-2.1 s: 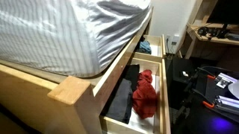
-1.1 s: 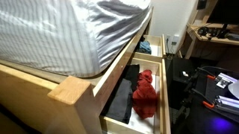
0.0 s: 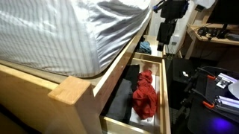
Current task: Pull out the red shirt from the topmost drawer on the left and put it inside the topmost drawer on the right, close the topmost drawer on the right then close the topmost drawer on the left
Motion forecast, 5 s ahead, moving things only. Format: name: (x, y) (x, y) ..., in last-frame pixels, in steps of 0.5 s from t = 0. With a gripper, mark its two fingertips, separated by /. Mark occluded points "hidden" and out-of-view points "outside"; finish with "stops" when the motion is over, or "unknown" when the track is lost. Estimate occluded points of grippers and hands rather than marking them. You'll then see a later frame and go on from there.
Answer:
gripper: (165, 43)/(160, 49) (159, 48)/(152, 54) (156, 59)/(145, 66) (157, 62)/(148, 70) (160, 67)/(157, 76) (156, 68)/(156, 78) (154, 69)/(157, 78) (150, 64)/(148, 71) (150, 63)/(146, 70) (148, 67)/(144, 74) (148, 69)/(145, 76)

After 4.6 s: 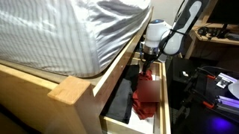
red shirt: (145, 96) (145, 96) (145, 96) (145, 96) (145, 96) (145, 96) (145, 95) (145, 92) (146, 85) (149, 67) (153, 56)
gripper: (147, 67)/(144, 74) (148, 70)/(145, 77) (148, 73)/(144, 80) (148, 74)/(144, 80) (146, 75)/(143, 79) (144, 76)/(144, 77) (145, 71)/(144, 72) (150, 64)/(149, 64) (149, 55)/(149, 56) (157, 37)/(156, 37) (164, 23)/(163, 23)

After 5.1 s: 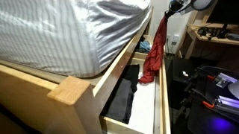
red shirt: (155, 53) (161, 42) (165, 29) (167, 23) (167, 19) (159, 21) (154, 31) (153, 36) (152, 37) stops
gripper: (165, 19)/(165, 19) (174, 4)/(173, 4) outside outside outside outside (163, 4)/(160, 5) (164, 5)/(159, 7) (162, 9)/(156, 12) (161, 9)/(154, 11) (158, 11)/(155, 12)

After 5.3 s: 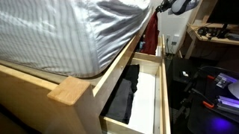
red shirt: (151, 38) (151, 38) (151, 38) (149, 41) (146, 49) (145, 51) stops
gripper: (160, 11)/(155, 13) (164, 9)/(157, 11) (162, 12)/(154, 13) (161, 18)/(153, 16) (158, 17)/(151, 14) (157, 18)/(150, 15) (161, 42)/(153, 40) (162, 45)/(155, 43) (176, 36)/(166, 36) (178, 39)/(168, 40) (179, 43)/(169, 44)

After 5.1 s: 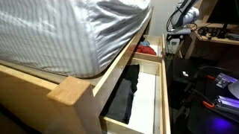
red shirt: (145, 51) (145, 51) (145, 51) (145, 51) (144, 51) (143, 50) (141, 50) (139, 50) (139, 50) (138, 50) (136, 49)
light wooden drawer: (148, 48) (148, 48) (148, 48) (148, 48) (147, 48) (146, 48) (144, 48) (142, 48) (142, 48) (140, 48) (137, 47)
gripper: (179, 43)/(169, 44) (180, 49)/(170, 50) (178, 51)/(168, 52) (175, 52)/(166, 53) (168, 51)/(164, 51) (169, 51)/(162, 51) (168, 51)/(160, 49) (167, 50)/(158, 48) (166, 52)/(158, 50) (166, 52)/(157, 50) (158, 50)/(150, 47)

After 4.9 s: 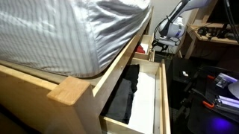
light wooden drawer: (138, 47) (135, 47) (133, 46) (131, 46) (130, 46) (130, 46) (129, 46) hidden hidden hidden hidden
gripper: (161, 52)/(153, 49) (156, 49)/(148, 46) (158, 51)/(150, 49) (152, 48)/(146, 43) (152, 49)/(146, 45) (154, 51)/(148, 47) (149, 54)/(143, 50) (145, 55)/(139, 51) (148, 53)/(142, 49) (157, 47)/(150, 44) (161, 46)/(152, 44)

